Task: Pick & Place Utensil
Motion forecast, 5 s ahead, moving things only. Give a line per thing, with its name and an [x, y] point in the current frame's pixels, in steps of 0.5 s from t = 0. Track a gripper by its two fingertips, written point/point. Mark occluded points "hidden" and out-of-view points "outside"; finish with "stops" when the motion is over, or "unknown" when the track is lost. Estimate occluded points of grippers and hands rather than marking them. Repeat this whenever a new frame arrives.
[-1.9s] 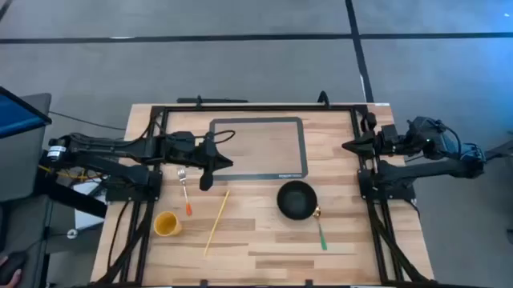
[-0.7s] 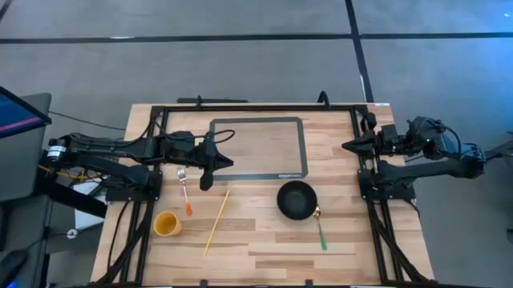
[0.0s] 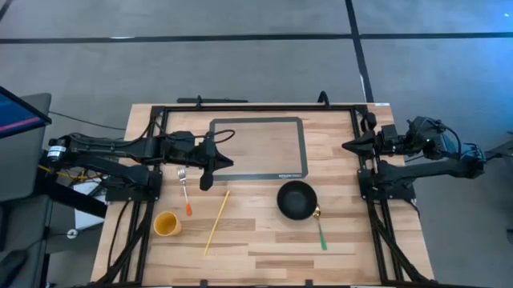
robot's left gripper: [233, 162]/[233, 164] [230, 164]/[230, 165] [212, 161]/[212, 162] [208, 166]/[208, 168] [210, 165]/[210, 166] [210, 163]/[210, 165] [211, 164]/[211, 165] [215, 163]/[214, 171] stops
robot's right gripper: [342, 147]/[342, 147] [342, 147]/[342, 147] [339, 151]/[339, 151] [325, 166]/[325, 166] [323, 184]/[323, 184] [325, 184]/[325, 184] [316, 167]/[316, 167] [308, 173]/[308, 163] [301, 182]/[302, 173] [300, 185]/[302, 177] [299, 183]/[299, 182]

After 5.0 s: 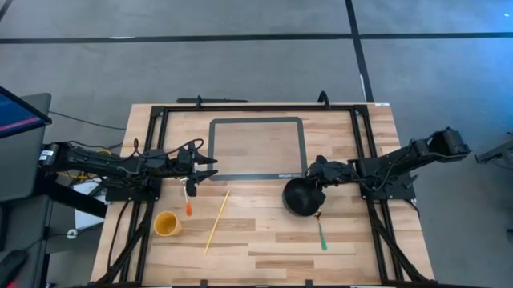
black bowl: [302, 197] [287, 184] [272, 172] [257, 159] stops
robot's left gripper: [218, 161]/[218, 171] [217, 159]/[218, 168] [217, 159]/[218, 168] [217, 159]/[218, 168] [217, 159]/[218, 168] [217, 159]/[218, 168] [217, 157]/[218, 166] [218, 155]/[220, 163] [232, 154]/[234, 162] [223, 162]/[226, 168] [190, 178]/[196, 182]
robot's right gripper: [299, 183]/[299, 182] [279, 156]/[279, 156] [260, 147]/[260, 147] [261, 145]/[261, 145] [261, 146]/[262, 144] [260, 148]/[262, 142] [257, 146]/[261, 136] [268, 134]/[272, 124] [293, 140]/[295, 132] [296, 157]/[297, 150] [294, 156]/[296, 149]

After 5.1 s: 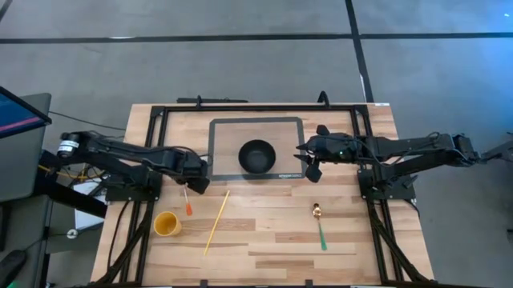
fork with orange handle: [185, 191] [185, 191] [185, 191] [183, 191] [184, 191] [191, 189] [204, 187] [230, 187] [247, 174] [249, 166] [250, 164]
robot's left gripper: [189, 179]/[195, 183] [185, 187]/[192, 189] [178, 192]/[185, 193] [178, 190]/[185, 192] [179, 192]/[183, 193] [192, 189]/[193, 189] [207, 187]/[207, 187] [233, 192]/[233, 192] [244, 183]/[245, 183] [248, 172]/[248, 171] [249, 169]/[249, 169]

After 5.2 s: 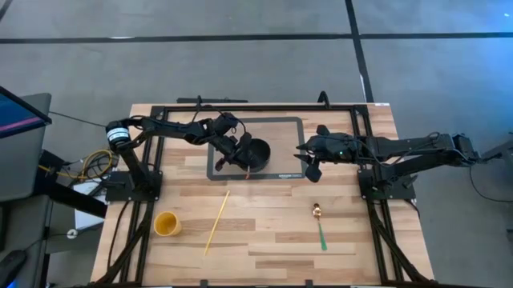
black bowl: [252, 155] [250, 168] [253, 171] [257, 174] [258, 175] [259, 175] [260, 176] [263, 166] [262, 151] stops
fork with orange handle: [251, 163] [254, 181] [239, 178] [222, 173] [218, 172] [219, 171] stops
robot's left gripper: [249, 166]/[250, 166] [249, 165]/[251, 163] [250, 160]/[251, 158] [252, 159]/[254, 158] [252, 161]/[254, 160] [243, 156]/[243, 157] [232, 158]/[232, 162] [232, 160]/[232, 163] [236, 167]/[236, 171] [227, 167]/[228, 170] [215, 169]/[217, 173]
robot's right gripper: [294, 155]/[296, 149] [294, 155]/[296, 149] [294, 155]/[296, 149] [267, 156]/[268, 150] [261, 169]/[261, 165] [268, 162]/[271, 156] [267, 166]/[269, 159] [266, 155]/[266, 155] [268, 136]/[269, 136] [268, 139]/[269, 138] [263, 138]/[266, 133]

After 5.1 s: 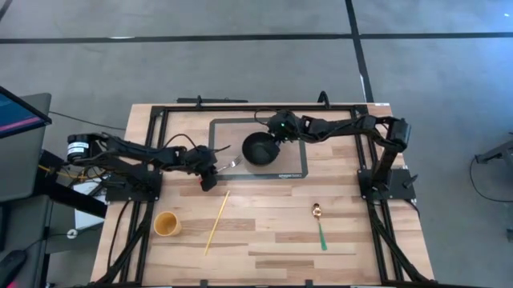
fork with orange handle: [222, 169] [222, 168] [222, 168] [223, 170] [224, 171] [224, 176] [227, 172] [241, 159] [252, 153] stops
robot's left gripper: [215, 169]/[216, 174] [216, 169]/[217, 173] [216, 171]/[216, 172] [217, 170]/[217, 171] [223, 171]/[223, 171] [222, 178]/[222, 178] [234, 176]/[234, 176] [238, 155]/[238, 155] [244, 152]/[244, 152] stops
robot's right gripper: [263, 138]/[267, 133] [262, 140]/[266, 134] [261, 139]/[264, 133] [262, 138]/[264, 133] [262, 135]/[264, 129] [270, 143]/[272, 138] [269, 148]/[271, 142] [284, 145]/[285, 139] [280, 152]/[281, 146] [267, 153]/[269, 148] [268, 157]/[270, 152]

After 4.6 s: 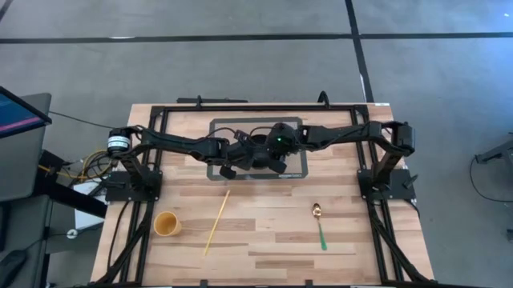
robot's left gripper: [244, 153]/[244, 153] [247, 153]/[246, 153] [250, 151]/[248, 155] [252, 159]/[250, 164] [248, 157]/[248, 163] [224, 165]/[225, 171] stops
robot's right gripper: [268, 155]/[269, 150] [268, 157]/[269, 152] [269, 156]/[270, 151] [268, 156]/[270, 151] [267, 155]/[268, 150] [266, 156]/[267, 151] [282, 152]/[284, 146] [299, 176]/[302, 171] [311, 200]/[315, 196] [320, 226]/[325, 222] [318, 231]/[323, 228]

